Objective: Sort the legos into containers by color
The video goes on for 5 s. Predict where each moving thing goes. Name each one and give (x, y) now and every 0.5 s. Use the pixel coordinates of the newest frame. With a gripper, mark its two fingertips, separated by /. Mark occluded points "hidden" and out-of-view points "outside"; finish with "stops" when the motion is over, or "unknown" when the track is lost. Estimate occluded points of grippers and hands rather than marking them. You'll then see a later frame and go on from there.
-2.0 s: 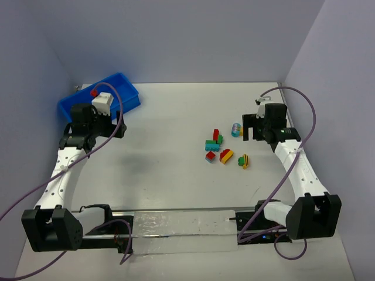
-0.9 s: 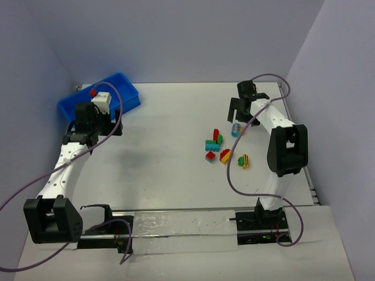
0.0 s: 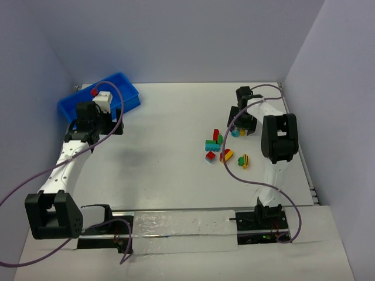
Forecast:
teal rounded printed lego: (236, 130) (235, 131) (218, 102) (185, 95) (176, 97) (173, 105) hidden hidden (159, 100) (156, 105) (151, 104)
small yellow lego: (242, 131) (241, 132) (225, 104) (192, 97) (182, 101) (177, 109) (174, 109) (172, 109) (163, 108) (160, 113) (160, 118)
robot's left gripper: (103, 124)/(123, 125) (111, 123)/(129, 125) (136, 111)/(147, 113) (157, 112)/(168, 111) (161, 103)/(173, 102) (162, 104)/(174, 102) (164, 105)/(175, 104) (166, 105)/(172, 105) (157, 104)/(162, 103) (154, 109)/(155, 109) (153, 110)/(153, 111)
robot's right gripper: (232, 131)/(248, 134) (232, 130)/(244, 133) (217, 98)/(229, 103) (183, 90)/(194, 97) (172, 94)/(183, 103) (167, 102)/(177, 112) (165, 102)/(174, 113) (164, 102)/(173, 113) (170, 94)/(183, 104) (164, 105)/(166, 104) (159, 115)/(160, 113)

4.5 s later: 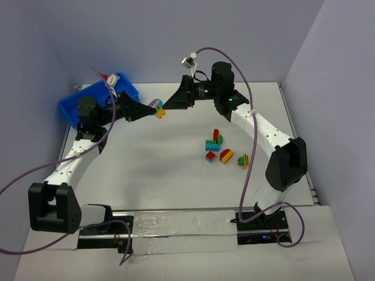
teal rounded printed lego: (156, 105) (151, 104) (145, 102) (142, 101) hidden hidden hidden hidden hidden (77, 111) (77, 112)
small yellow lego: (160, 114) (160, 119) (160, 124) (159, 127) hidden hidden hidden hidden hidden hidden hidden
robot's left gripper: (154, 109)/(155, 109) (153, 110)/(153, 111) (153, 112)/(153, 113) (127, 93)/(130, 94) (93, 98)/(100, 96) (72, 98)/(79, 95) (68, 100)/(75, 96) (69, 105)/(76, 102) (69, 104)/(75, 101) (67, 105)/(77, 101) (78, 90)/(90, 87)
robot's right gripper: (163, 106)/(165, 105) (158, 116)/(160, 114) (157, 118)/(158, 117) (163, 132)/(165, 129) (187, 120)/(192, 116) (190, 107)/(196, 103) (193, 102)/(200, 99) (193, 103)/(200, 100) (193, 101)/(200, 98) (193, 101)/(200, 98) (187, 94)/(194, 91)

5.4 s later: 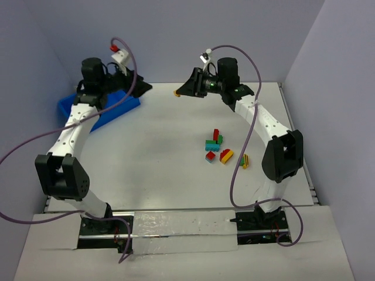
small yellow lego: (178, 93) (173, 93) (172, 93) (172, 90) (139, 92) (104, 95) (88, 98) (90, 102) (93, 107) stops
robot's left gripper: (142, 78)/(151, 86) (163, 87)/(169, 99) (171, 86)/(176, 97) (173, 88)/(176, 94) (118, 70)/(123, 71) (88, 91)/(94, 90) (87, 102)/(92, 101) (85, 99)/(90, 98) (82, 96)/(91, 95) (87, 78)/(100, 78) (123, 87)/(136, 93)
robot's right gripper: (177, 92)/(181, 92) (172, 90)/(174, 91) (172, 92)/(174, 92) (173, 90)/(175, 91) (199, 86)/(209, 89) (202, 92)/(215, 92) (203, 94)/(216, 93) (203, 95)/(216, 94) (202, 95)/(215, 94) (202, 108)/(215, 103) (210, 129)/(220, 124)

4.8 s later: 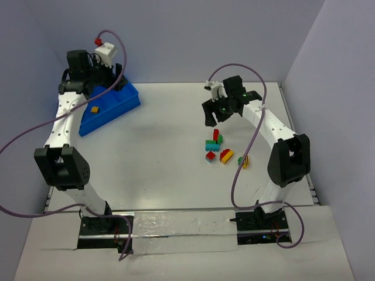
red rectangular lego: (216, 135) (216, 135) (216, 135) (216, 135) (215, 133) (207, 111) (201, 93) (200, 88) (201, 87) (203, 88) (205, 89)
small green lego: (220, 139) (220, 139) (220, 139) (220, 139) (219, 138) (210, 116) (202, 99) (199, 94) (201, 93) (203, 94) (204, 95)
robot's left gripper: (114, 76)/(127, 81) (122, 91)/(134, 96) (119, 90)/(132, 95) (118, 90)/(131, 95) (117, 91)/(131, 96) (129, 94)/(140, 98) (151, 94)/(161, 95) (176, 96)/(187, 97) (188, 94)/(198, 95) (191, 94)/(201, 94) (195, 94)/(204, 93)
robot's right gripper: (206, 124)/(217, 118) (212, 132)/(221, 130) (213, 130)/(221, 130) (214, 133)/(220, 133) (214, 135)/(219, 135) (203, 104)/(206, 106) (199, 83)/(201, 87) (200, 84)/(202, 90) (202, 84)/(203, 90) (203, 85)/(204, 90) (205, 87)/(206, 93)

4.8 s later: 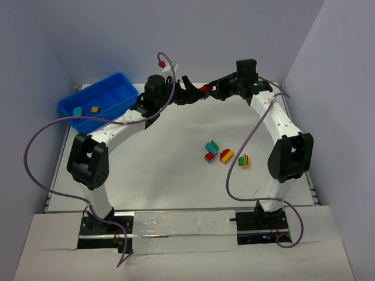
red rectangular lego: (205, 90) (205, 89) (205, 89) (204, 88) (205, 79) (218, 80) (222, 85) (222, 87) (221, 89) (219, 90) (206, 91)
small green lego: (204, 95) (204, 95) (203, 95) (203, 95) (194, 98) (147, 83) (107, 72) (101, 85) hidden hidden hidden
robot's left gripper: (193, 94)/(204, 93) (196, 95)/(204, 93) (197, 95)/(205, 94) (199, 94)/(204, 94) (196, 102)/(201, 103) (160, 93)/(166, 93) (99, 74)/(104, 73) (98, 87)/(103, 85) (99, 90)/(104, 88) (102, 90)/(109, 89) (96, 84)/(108, 83)
robot's right gripper: (205, 86)/(206, 92) (205, 87)/(206, 93) (205, 86)/(206, 92) (206, 85)/(207, 91) (206, 71)/(207, 77) (220, 69)/(221, 74) (223, 78)/(226, 82) (222, 80)/(226, 83) (221, 82)/(225, 85) stops

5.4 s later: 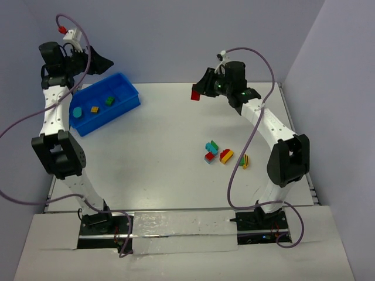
red rectangular lego: (196, 92) (171, 88) (160, 87) (158, 87) (157, 87) (154, 85) (118, 61) hidden hidden (119, 89) (119, 89)
robot's left gripper: (103, 62)/(113, 63) (134, 101)/(136, 96) (145, 98)/(146, 99) (151, 91)/(152, 92) (156, 89)/(157, 90) (156, 89)/(156, 89) (117, 65)/(121, 64) (112, 85)/(117, 84) (112, 83)/(117, 82) (110, 79)/(120, 76) (107, 60)/(121, 61)
robot's right gripper: (193, 88)/(197, 89) (166, 84)/(169, 82) (156, 80)/(159, 81) (154, 81)/(157, 82) (154, 82)/(156, 82) (153, 81)/(159, 82) (191, 70)/(204, 74) (199, 73)/(213, 74) (200, 77)/(215, 78) (201, 78)/(216, 79) (209, 112)/(220, 106)

